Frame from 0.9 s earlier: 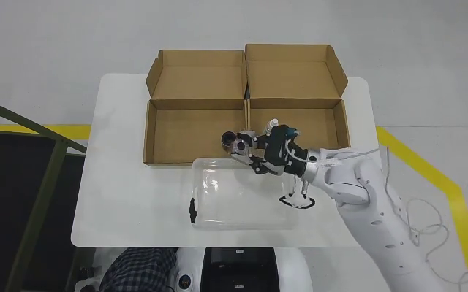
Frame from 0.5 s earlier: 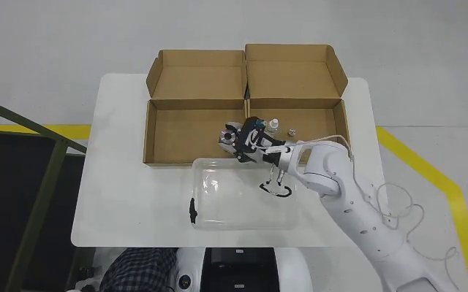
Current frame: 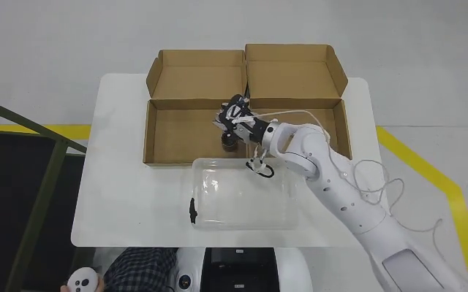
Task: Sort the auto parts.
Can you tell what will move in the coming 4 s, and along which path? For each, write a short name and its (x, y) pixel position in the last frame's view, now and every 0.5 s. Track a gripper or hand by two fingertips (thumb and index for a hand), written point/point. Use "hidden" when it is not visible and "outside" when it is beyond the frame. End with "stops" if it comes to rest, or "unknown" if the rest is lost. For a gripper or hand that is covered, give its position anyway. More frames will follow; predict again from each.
white handheld controller: (83, 282) (95, 279) (99, 278) (95, 279) (86, 282) hidden hidden hidden hidden
human hand: (100, 277)/(63, 286) (110, 274)/(78, 280) (114, 272)/(82, 278) (111, 274)/(78, 281) (103, 277)/(68, 285) outside outside outside outside
robot's right gripper: (214, 122)/(222, 111) (218, 119)/(225, 109) (221, 121)/(229, 112) (219, 125)/(231, 110) (204, 128)/(221, 102) (218, 154)/(246, 105) (272, 160)/(308, 120) (317, 166)/(362, 138) (334, 170)/(381, 146)

